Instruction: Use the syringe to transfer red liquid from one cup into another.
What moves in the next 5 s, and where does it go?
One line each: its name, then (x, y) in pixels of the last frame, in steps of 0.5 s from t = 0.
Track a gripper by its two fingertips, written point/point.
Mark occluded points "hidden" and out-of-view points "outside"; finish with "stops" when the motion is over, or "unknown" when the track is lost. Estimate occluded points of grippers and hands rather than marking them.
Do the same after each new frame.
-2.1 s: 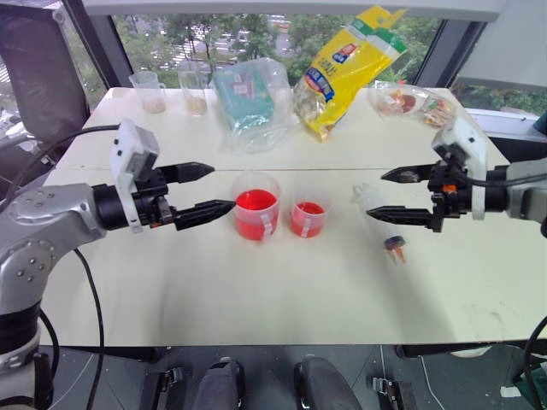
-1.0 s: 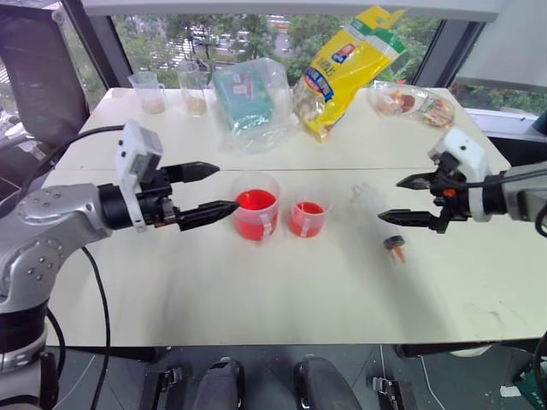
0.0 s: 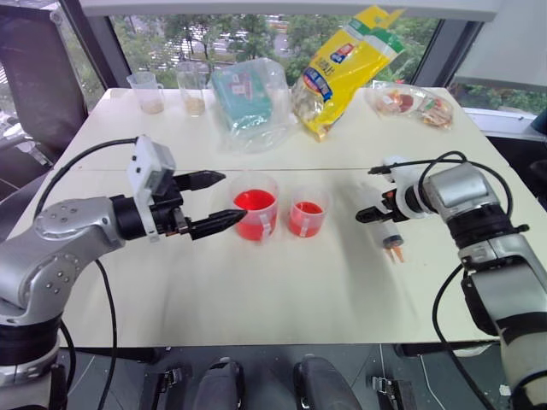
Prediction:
clear syringe with orange tip: (379, 219) (370, 176) (313, 109) (255, 125) (249, 168) (250, 170) (250, 173) (249, 172) (249, 167) (249, 163) (248, 163)
left gripper: (226, 176)/(248, 212) (223, 167)/(245, 202) (212, 144)/(235, 179) (209, 130)/(230, 165) (223, 130)/(243, 164) (237, 133)/(255, 160) (251, 137)/(266, 155) (251, 137)/(258, 143) (250, 128)/(256, 132) (250, 119)/(256, 123) (245, 118)/(262, 137)
right gripper: (366, 214)/(356, 217) (358, 173)/(350, 173) (310, 103)/(293, 107) (260, 114)/(234, 125) (256, 160)/(232, 174) stops

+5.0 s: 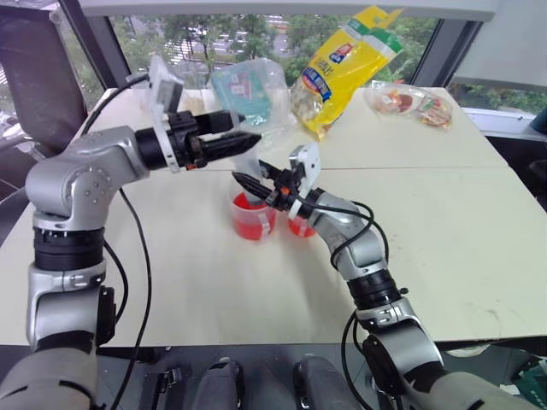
clear syringe with orange tip: (248, 163) (248, 139) (322, 92) (319, 138) (312, 140) (310, 142) (309, 145) (305, 147) (305, 151) (306, 156) (313, 156)
left gripper: (245, 118)/(262, 137) (214, 125)/(235, 150) (218, 120)/(240, 145) (236, 138)/(253, 167) (285, 74)/(303, 102) (313, 81)/(329, 107) (318, 86)/(332, 109) (317, 88)/(325, 98) (318, 96)/(325, 106) (317, 107)/(325, 118) (315, 112)/(326, 128)
right gripper: (256, 158)/(232, 172) (258, 139)/(234, 153) (328, 88)/(302, 96) (326, 129)/(301, 138) (319, 131)/(293, 141) (316, 135)/(290, 145) (315, 137)/(290, 148) (312, 140)/(286, 151) (311, 143)/(286, 154) (313, 147)/(288, 158) (319, 143)/(294, 154)

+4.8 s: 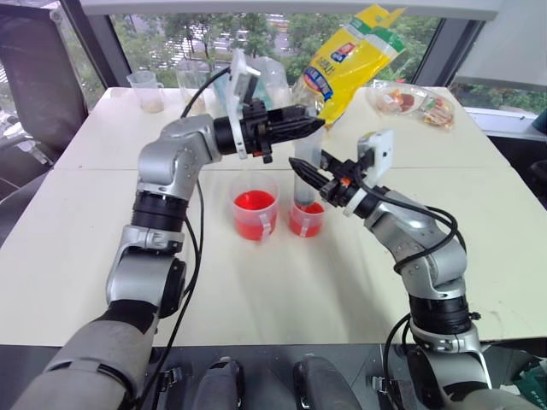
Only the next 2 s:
clear syringe with orange tip: (308, 159) (320, 151) (336, 112) (364, 146) (381, 193)
left gripper: (318, 111)/(326, 122) (310, 114)/(326, 136) (271, 120)/(288, 147) (248, 136)/(268, 165) (244, 149)/(266, 178)
right gripper: (314, 148)/(289, 158) (327, 136)/(303, 147) (341, 99)/(317, 105) (361, 137)/(345, 140) (373, 184)/(363, 186)

